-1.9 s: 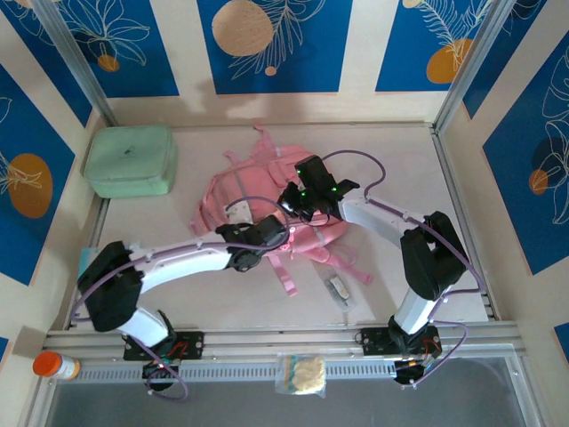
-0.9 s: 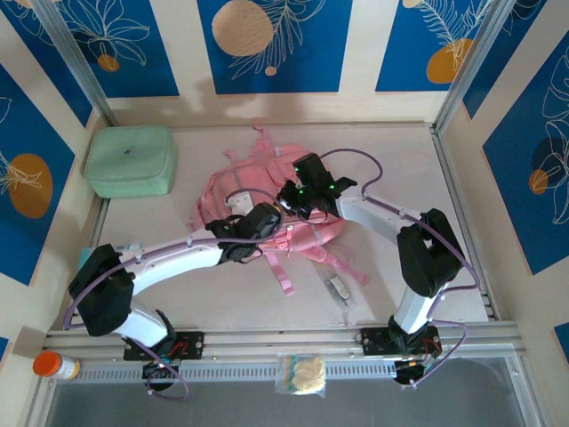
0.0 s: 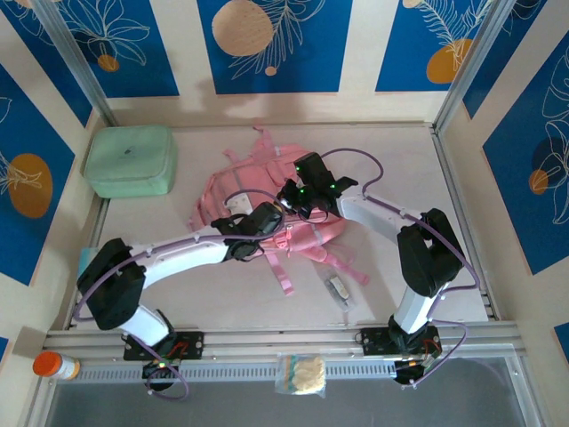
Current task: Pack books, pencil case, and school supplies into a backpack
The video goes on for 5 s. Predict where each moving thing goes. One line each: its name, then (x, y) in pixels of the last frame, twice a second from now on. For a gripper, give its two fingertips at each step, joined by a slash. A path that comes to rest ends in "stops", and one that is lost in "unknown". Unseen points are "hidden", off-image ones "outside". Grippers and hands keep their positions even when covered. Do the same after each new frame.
left gripper: (274, 223)/(277, 227) (265, 225)/(269, 228) (276, 228)/(279, 231) (272, 228)/(275, 231) (260, 226)/(263, 229) (241, 222)/(244, 225) (243, 222)/(245, 226) (253, 230)/(256, 233) (260, 239)/(263, 244) (250, 231)/(253, 240) (269, 222)/(272, 231)
right gripper: (276, 208)/(278, 205) (278, 205)/(280, 202) (284, 196)/(287, 192) (281, 205)/(284, 201) (285, 206)/(289, 202) (300, 203)/(298, 196) (291, 226)/(279, 213) (280, 208)/(283, 205) (296, 197)/(299, 194) (301, 194)/(304, 190) (301, 195)/(304, 191)

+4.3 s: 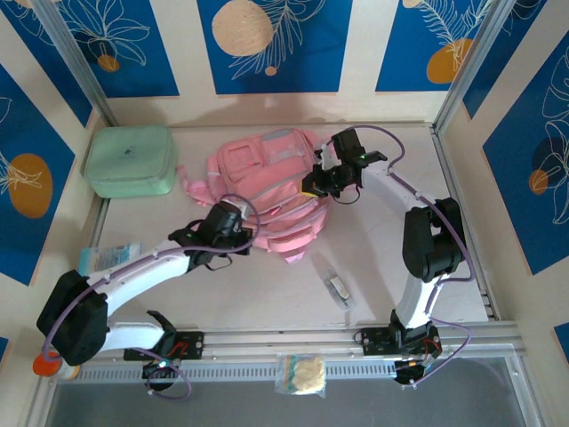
left gripper: (242, 235)/(245, 243) (261, 226)/(264, 235) (274, 220)/(277, 226) (278, 216)/(281, 220) (280, 212)/(282, 215) (260, 217)/(263, 220) (242, 218)/(245, 222) (243, 225)/(246, 230) (269, 249)/(271, 258) (276, 259)/(277, 269) (273, 260)/(274, 270)
right gripper: (301, 193)/(304, 189) (301, 194)/(304, 191) (300, 193)/(303, 189) (299, 191)/(301, 187) (297, 190)/(300, 187) (298, 191)/(301, 188) (300, 186)/(303, 183) (314, 200)/(308, 191) (335, 254)/(326, 245) (343, 290)/(327, 285) (339, 297)/(323, 296)

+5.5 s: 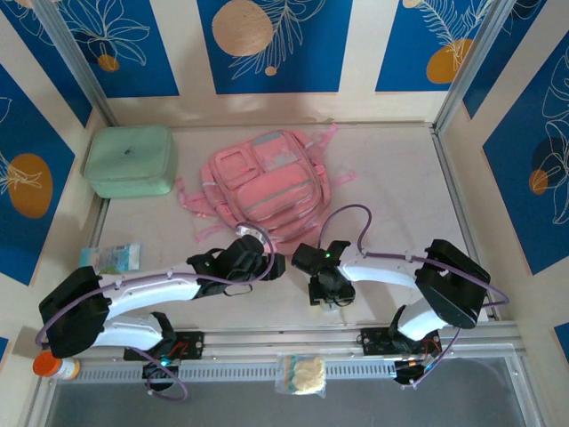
pink backpack: (268, 190) (268, 190) (268, 190) (268, 190) (268, 190) (268, 190) (271, 192) (281, 199) stops
small clear stationery case: (329, 292) (329, 292) (342, 271) (344, 265) (344, 263) (342, 259) (333, 241) (318, 215) hidden hidden hidden
left gripper: (272, 260)/(274, 270) (270, 260)/(272, 270) (269, 233)/(265, 244) (281, 220)/(275, 229) (277, 214)/(271, 220) (270, 209)/(268, 212) (275, 203)/(273, 207) (290, 197)/(289, 201) stops
right gripper: (334, 298)/(321, 301) (334, 296)/(324, 298) (348, 273)/(337, 273) (350, 267)/(339, 267) (349, 265)/(339, 265) (347, 261)/(336, 261) (338, 245)/(327, 244) (321, 221)/(313, 216) (307, 211)/(308, 204) (298, 207)/(303, 199) (300, 209)/(303, 200)

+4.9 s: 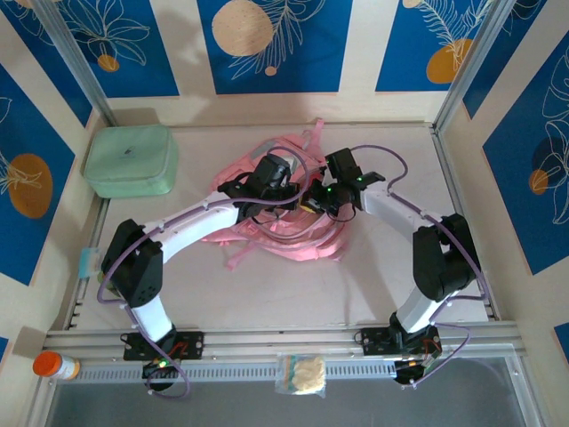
pink backpack: (281, 199) (282, 199) (287, 201) (288, 201) (288, 201) (288, 201) (291, 199) (294, 201) (297, 200) (299, 199) (289, 204)
left gripper: (292, 194)/(291, 198) (292, 195)/(291, 199) (274, 203)/(276, 214) (251, 209)/(253, 219) (249, 213)/(252, 221) (250, 222)/(253, 226) (265, 229)/(267, 233) (272, 233)/(275, 238) (277, 237)/(280, 241) (281, 240)/(284, 243) (262, 232)/(265, 236)
right gripper: (300, 207)/(305, 199) (298, 213)/(297, 201) (318, 231)/(309, 223) (282, 237)/(271, 232) (275, 238)/(270, 235) (275, 240)/(271, 238) (288, 244)/(285, 241) (303, 245)/(300, 242) (311, 245)/(308, 242) (315, 243)/(311, 240) (315, 239)/(311, 236)

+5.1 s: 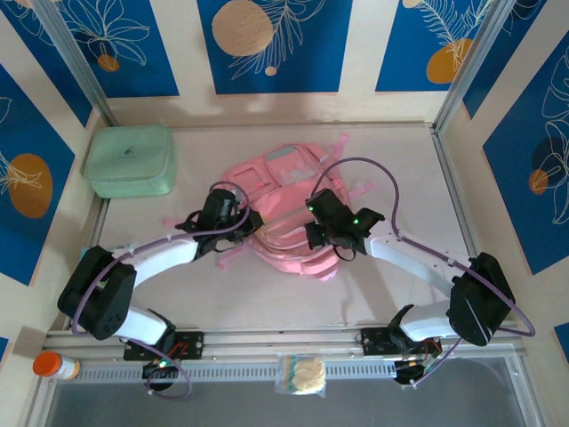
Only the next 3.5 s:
pink backpack: (286, 206) (282, 207) (281, 208) (281, 209) (273, 211) stops
left gripper: (257, 230)/(260, 234) (245, 227)/(249, 233) (246, 233)/(250, 238) (251, 240)/(253, 244) (227, 232)/(230, 235) (221, 220)/(225, 226) (204, 221)/(211, 225) (184, 225)/(196, 227)
right gripper: (315, 238)/(311, 235) (301, 239)/(297, 237) (295, 241)/(291, 238) (295, 240)/(292, 238) (309, 234)/(306, 231) (314, 229)/(308, 225) (349, 225)/(340, 221) (391, 221)/(380, 217)

